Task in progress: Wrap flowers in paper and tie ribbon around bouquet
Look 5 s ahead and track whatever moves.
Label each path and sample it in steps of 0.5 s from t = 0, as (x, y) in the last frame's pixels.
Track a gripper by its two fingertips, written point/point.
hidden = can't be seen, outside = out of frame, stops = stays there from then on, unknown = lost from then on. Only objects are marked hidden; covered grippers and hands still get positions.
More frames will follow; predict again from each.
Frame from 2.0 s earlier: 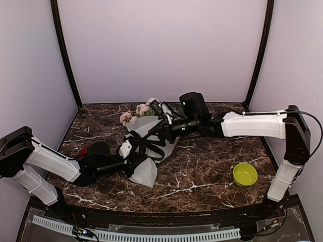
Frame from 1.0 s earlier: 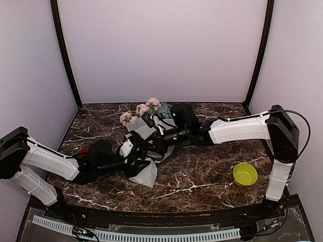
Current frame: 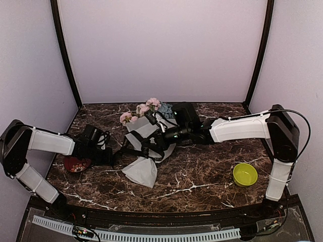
black printed ribbon: (139, 149) (141, 147) (145, 148) (153, 152) (158, 156) (159, 158) stops
robot's left gripper: (115, 161)/(115, 161) (104, 137)/(104, 137) (121, 143)/(121, 143) (167, 166)/(167, 166) (193, 171)/(191, 183) (163, 145)/(167, 160) (138, 137)/(148, 145) (145, 142)/(150, 147) (148, 145)/(149, 145) stops
robot's right gripper: (142, 144)/(142, 144) (144, 142)/(144, 142) (145, 132)/(145, 132) (146, 126)/(146, 126) (147, 128)/(147, 128) (145, 130)/(145, 130) (143, 132)/(143, 132) (141, 133)/(141, 133) (148, 133)/(152, 131) (155, 144)/(158, 143) (154, 152)/(158, 150)

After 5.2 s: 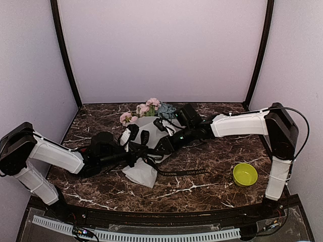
robot's right gripper: (154, 153)/(159, 150) (157, 155)/(160, 154) (152, 155)/(152, 154) (150, 154)/(155, 150) (157, 144)/(158, 143) (153, 154)/(154, 154) (147, 155)/(148, 155) (146, 160)/(147, 158) (145, 162)/(146, 160) (146, 159)/(146, 159) (147, 154)/(147, 154)

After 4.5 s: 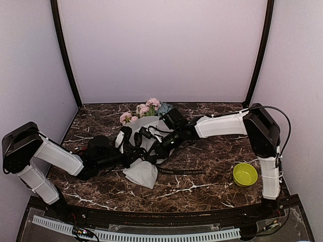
black printed ribbon: (156, 161) (155, 160) (154, 159) (153, 158) (152, 158) stops
robot's left gripper: (141, 149)/(142, 149) (141, 149)/(142, 149) (140, 150)/(140, 150) (139, 152)/(140, 152) (137, 152)/(138, 152) (133, 152)/(133, 152) (130, 153)/(131, 153) (130, 153)/(130, 153) (130, 154)/(130, 154) (130, 155)/(130, 155) (131, 157)/(131, 157)
robot's right gripper: (146, 159)/(146, 159) (147, 154)/(147, 154) (153, 150)/(153, 150) (160, 151)/(160, 151) (167, 157)/(167, 157) (175, 161)/(175, 161) (179, 163)/(179, 163) (181, 165)/(181, 165) stops

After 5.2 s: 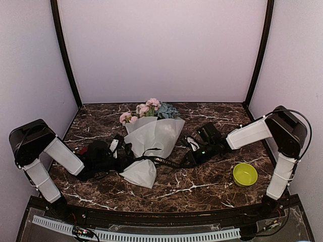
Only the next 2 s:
flower bouquet in white paper: (150, 140) (150, 140) (157, 138) stops
black printed ribbon: (150, 157) (149, 158) (165, 157) stops
robot's left gripper: (132, 159)/(132, 159) (136, 162)/(136, 162) (154, 161)/(155, 163) (129, 156)/(139, 163) (98, 124)/(113, 124)
robot's right gripper: (180, 165)/(182, 165) (180, 157)/(184, 156) (178, 142)/(184, 142) (211, 123)/(221, 126) (243, 115)/(259, 122)

